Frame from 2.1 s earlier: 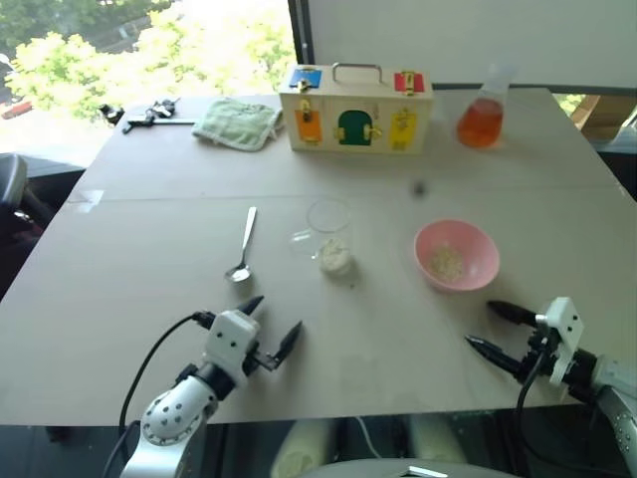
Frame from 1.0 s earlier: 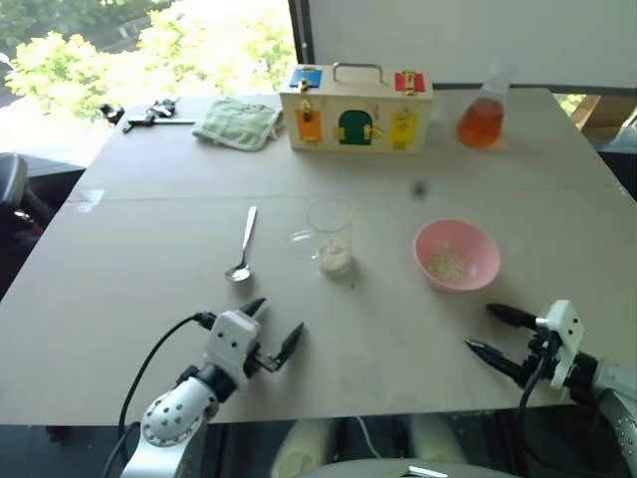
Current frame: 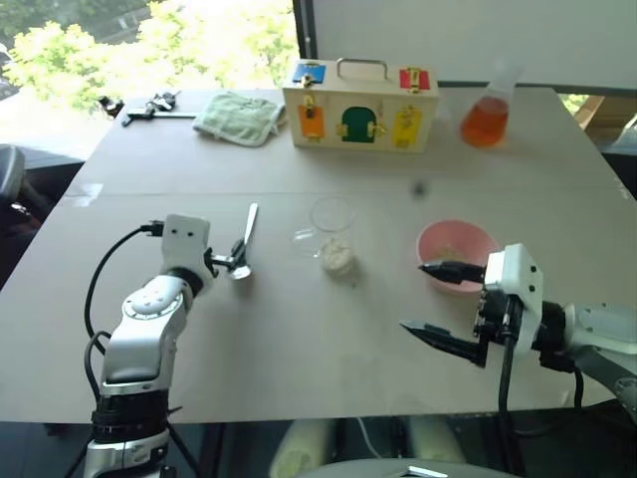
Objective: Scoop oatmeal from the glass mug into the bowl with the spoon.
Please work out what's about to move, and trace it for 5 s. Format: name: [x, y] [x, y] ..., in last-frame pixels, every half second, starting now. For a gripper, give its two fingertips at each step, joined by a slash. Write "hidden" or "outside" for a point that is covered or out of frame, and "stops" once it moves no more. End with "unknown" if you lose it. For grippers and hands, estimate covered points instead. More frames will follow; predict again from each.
metal spoon: [243, 249] [244, 249] [242, 251] [228, 269] [237, 300] [317, 291] [364, 285] [364, 281] [384, 277] [423, 262] [444, 236]
left gripper: [193, 237]/[242, 239] [225, 242]/[251, 244] [244, 250]/[250, 251] [227, 268]/[234, 268] [237, 293]/[244, 298] [316, 286]/[321, 291] [363, 281]/[368, 287] [361, 273]/[370, 288] [326, 236]/[351, 266] [276, 197]/[316, 233] [277, 215]/[312, 245]
right gripper: [418, 267]/[400, 323] [420, 265]/[402, 324] [420, 263]/[402, 323] [417, 256]/[399, 315] [412, 250]/[393, 301] [404, 253]/[382, 283] [395, 255]/[376, 270] [386, 260]/[381, 264] [408, 255]/[403, 259] [449, 239]/[446, 243] [470, 214]/[467, 218]

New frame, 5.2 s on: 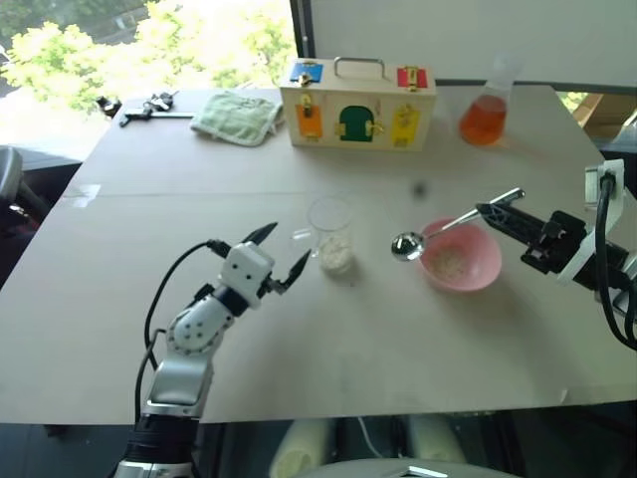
metal spoon: [452, 226] [448, 221] [448, 205] [432, 181] [406, 180] [383, 203] [386, 195] [399, 184] [408, 178] [413, 170] [419, 164]
glass mug: [329, 238] [336, 236] [335, 237] [346, 217] [359, 204] [365, 210] [368, 210] [370, 210] [367, 207] [361, 204] [359, 202]
left gripper: [278, 222]/[311, 250] [285, 208]/[317, 235] [305, 202]/[315, 210] [323, 180]/[328, 183] [336, 168]/[342, 172] [343, 175]/[349, 179] [346, 172]/[352, 177] [349, 170]/[355, 175] [346, 169]/[351, 174] [337, 168]/[343, 172] [333, 168]/[339, 171]
right gripper: [479, 204]/[476, 208] [475, 199]/[472, 203] [475, 181]/[472, 185] [456, 156]/[453, 161] [423, 158]/[420, 163] [393, 184]/[389, 189] [399, 176]/[395, 180] [418, 163]/[414, 167] [431, 157]/[428, 161] [441, 147]/[438, 152] [451, 141]/[448, 146]

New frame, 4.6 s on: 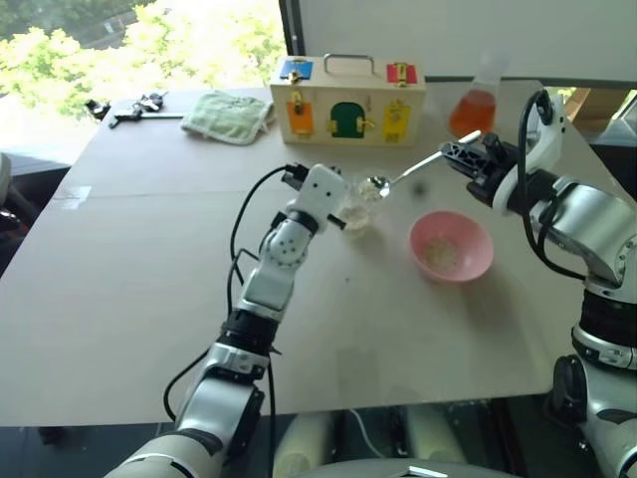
metal spoon: [413, 168] [420, 163] [422, 164] [422, 165] [455, 175] [497, 215] [508, 223] [511, 222] [514, 163] [450, 158] [387, 188]
glass mug: [359, 203] [359, 201] [367, 200] [368, 199] [383, 193] [391, 197] [389, 196] [386, 193] [385, 195] [384, 199] [369, 196]
left gripper: [334, 168]/[340, 171] [332, 168]/[338, 171] [340, 173]/[346, 176] [341, 173]/[347, 176] [356, 170]/[361, 172] [362, 171]/[367, 174] [360, 171]/[365, 174] [358, 170]/[363, 173] [356, 172]/[361, 175] [355, 174]/[360, 177] [339, 173]/[344, 176]
right gripper: [443, 144]/[440, 149] [453, 140]/[450, 145] [458, 146]/[454, 151] [460, 150]/[456, 155] [496, 165]/[491, 171] [538, 209]/[533, 216] [543, 216]/[538, 222] [540, 212]/[535, 218] [551, 151]/[546, 157] [480, 141]/[476, 146] [465, 133]/[462, 139]

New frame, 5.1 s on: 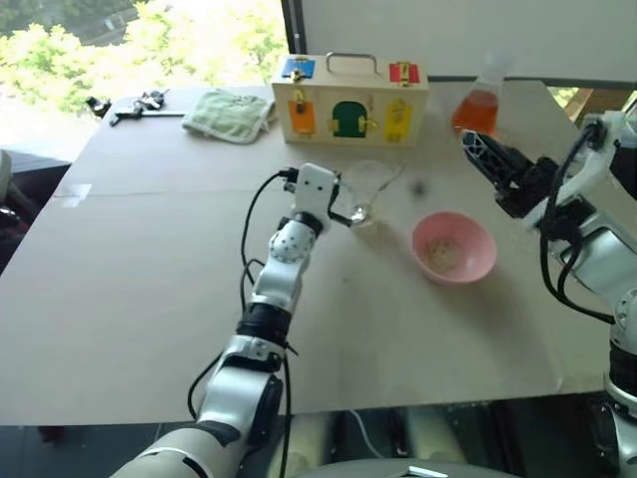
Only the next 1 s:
metal spoon: [375, 194] [339, 195] [320, 194]
glass mug: [365, 195] [331, 198] [313, 202]
left gripper: [335, 173]/[340, 175] [286, 180]/[309, 186] [246, 190]/[291, 199]
right gripper: [466, 130]/[463, 136] [492, 187]/[488, 192] [510, 236]/[507, 241]

